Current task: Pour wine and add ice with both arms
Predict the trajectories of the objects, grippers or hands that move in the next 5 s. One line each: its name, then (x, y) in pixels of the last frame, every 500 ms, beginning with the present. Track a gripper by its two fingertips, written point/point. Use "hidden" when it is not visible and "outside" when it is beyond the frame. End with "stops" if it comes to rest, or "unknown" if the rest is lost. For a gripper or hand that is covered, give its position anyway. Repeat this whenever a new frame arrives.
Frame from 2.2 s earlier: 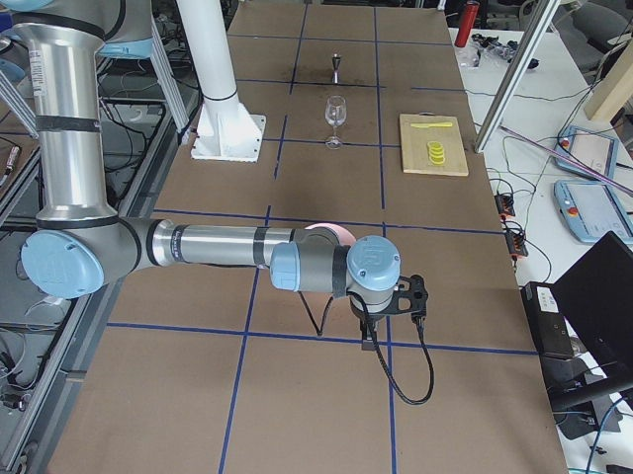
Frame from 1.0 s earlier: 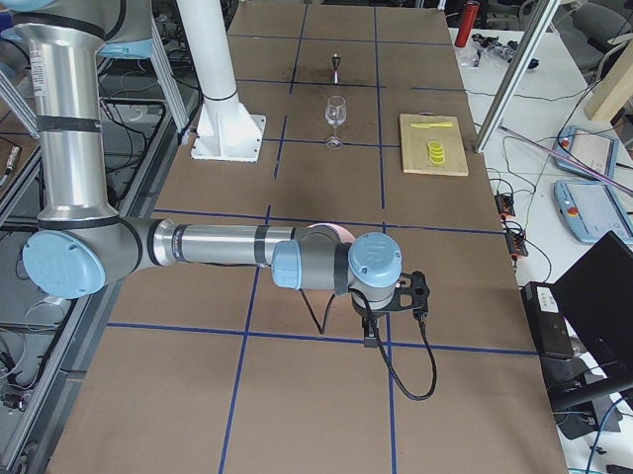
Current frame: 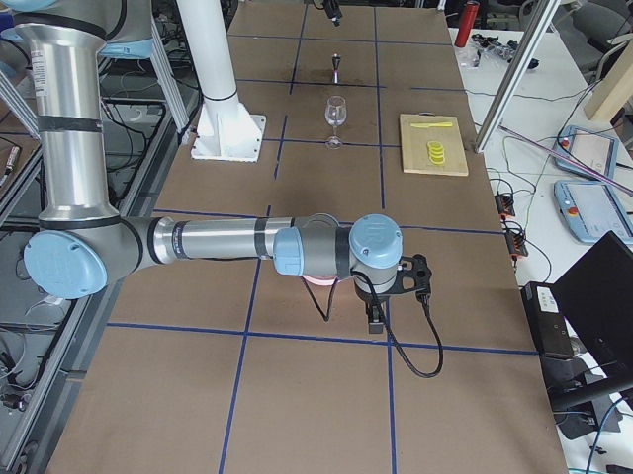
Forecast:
robot's left gripper: (340, 17)/(337, 25) (327, 36)/(327, 45) (323, 55)/(323, 64) (328, 58)/(329, 68) (333, 62)/(334, 71) (336, 62)/(337, 71) (335, 63)/(335, 72) (333, 65)/(334, 73) stops
robot's right gripper: (371, 287)/(374, 324) (373, 271)/(378, 307) (367, 269)/(371, 305) (379, 238)/(376, 272) (378, 215)/(372, 246) (375, 205)/(368, 234) stops

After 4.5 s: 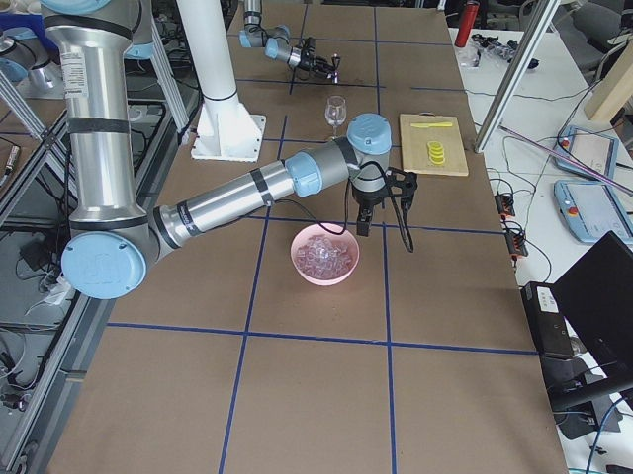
steel jigger: (336, 68) (336, 68) (336, 68) (337, 67) (337, 64) (338, 61) (345, 55) (359, 48) (365, 47) (366, 52) (363, 56)
robot's left gripper: (334, 69)/(334, 77) (335, 68)/(335, 75) (336, 66)/(336, 73) (336, 66)/(337, 72) (337, 67)/(337, 70) (338, 64)/(339, 66) (344, 55)/(344, 57) (361, 46)/(361, 48) (371, 46)/(371, 49) (371, 52)/(370, 55) (367, 57)/(365, 61)

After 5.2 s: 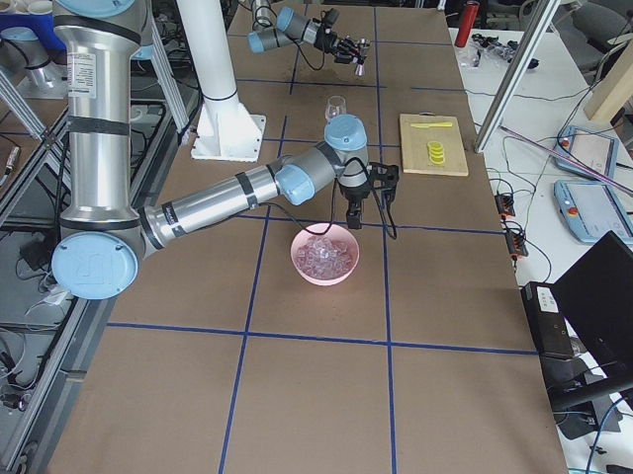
steel jigger: (361, 57) (354, 63) (347, 69) (344, 69) (342, 69) stops
robot's left gripper: (365, 59)/(363, 62) (357, 67)/(355, 70) (352, 71)/(349, 75) (349, 71)/(347, 76) (345, 73)/(343, 78) (344, 74)/(341, 79) (344, 72)/(342, 77) stops
robot's right gripper: (363, 198)/(358, 226) (353, 200)/(347, 227) (342, 206)/(336, 233) (338, 209)/(332, 235) stops

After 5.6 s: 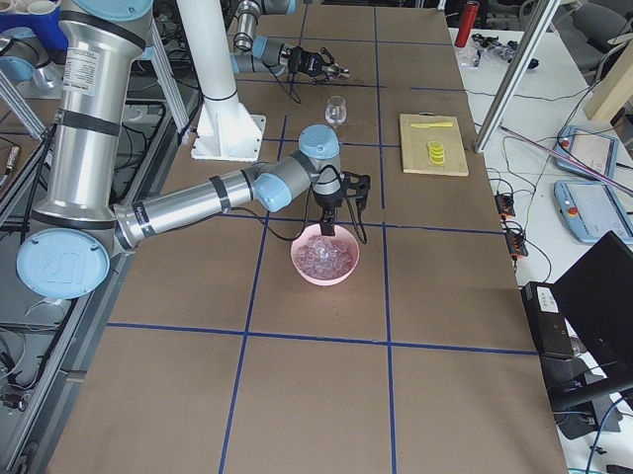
steel jigger: (338, 72) (343, 66) (348, 60) (353, 54) (353, 41) (351, 33) (347, 34) stops
robot's left gripper: (343, 71)/(342, 77) (344, 66)/(342, 71) (346, 62)/(345, 67) (357, 55)/(355, 60) (362, 40)/(360, 45) (353, 31)/(351, 36) (348, 35)/(347, 39) stops
robot's right gripper: (337, 207)/(331, 234) (338, 206)/(332, 233) (338, 206)/(332, 232) (338, 206)/(332, 232) (338, 206)/(332, 232) (338, 205)/(332, 232) (337, 207)/(331, 234) (333, 217)/(327, 243) (327, 226)/(323, 251) (327, 234)/(321, 258) (324, 238)/(317, 262)

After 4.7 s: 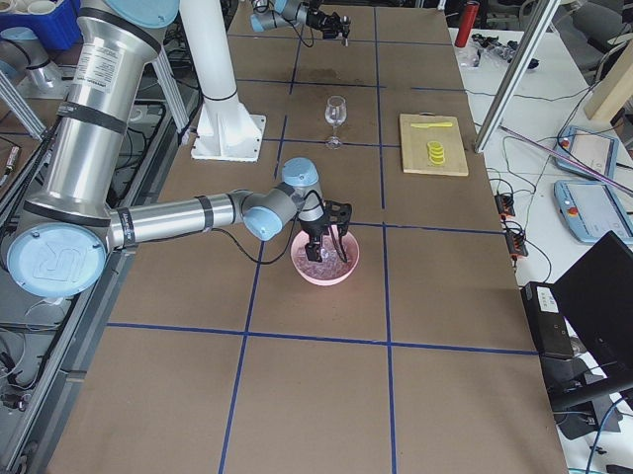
steel jigger: (345, 31) (345, 31) (345, 31) (345, 32) (344, 34) (343, 37) (341, 42) (338, 48) (335, 55) (336, 59) (337, 64)
clear ice cube: (318, 258) (318, 258) (318, 258) (318, 258) (318, 257) (318, 255) (318, 251) (320, 242) (322, 234) (323, 228) (324, 222)
robot's left gripper: (348, 32)/(347, 35) (348, 32)/(347, 35) (348, 32)/(346, 35) (348, 33)/(346, 36) (347, 35)/(346, 38) (345, 39)/(344, 42) (344, 42)/(342, 45) (339, 49)/(338, 52) (336, 58)/(335, 60) (339, 63)/(338, 65) (339, 64)/(338, 67)
robot's right gripper: (326, 235)/(319, 260) (324, 239)/(317, 263) (326, 241)/(320, 262) (325, 246)/(321, 260) (325, 248)/(322, 259) (324, 249)/(322, 257) (324, 246)/(323, 252) (328, 238)/(327, 244) (331, 227)/(330, 233) (332, 217)/(330, 224) (332, 215)/(330, 221)

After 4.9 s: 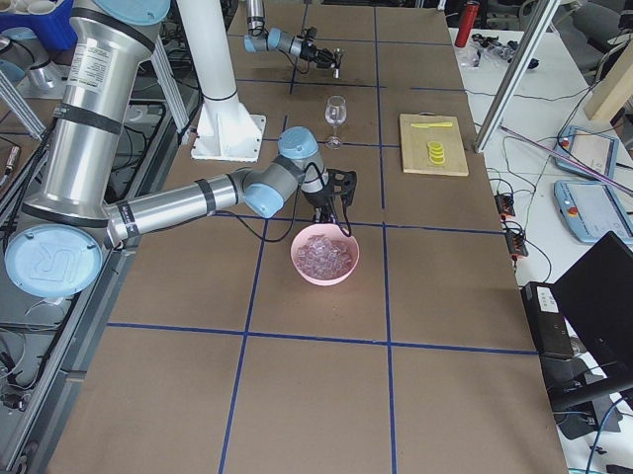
clear ice cube: (324, 222) (324, 222) (325, 221) (326, 215) (328, 210) (337, 180) (352, 134) (355, 106) (351, 100) (344, 99) (337, 97)
robot's left gripper: (339, 64)/(338, 66) (339, 63)/(337, 68) (338, 61)/(336, 69) (335, 66)/(330, 75) (330, 63)/(323, 72) (322, 61)/(314, 70) (314, 62)/(306, 69) (317, 56)/(310, 64) (312, 50)/(305, 58) (307, 39)/(301, 45) (313, 30)/(308, 34)
robot's right gripper: (332, 215)/(330, 221) (332, 214)/(331, 221) (333, 214)/(331, 221) (334, 212)/(333, 219) (337, 203)/(336, 209) (344, 183)/(343, 189) (362, 131)/(360, 138) (360, 99)/(358, 105) (355, 95)/(353, 100) (353, 92)/(351, 97) (342, 92)/(341, 97)

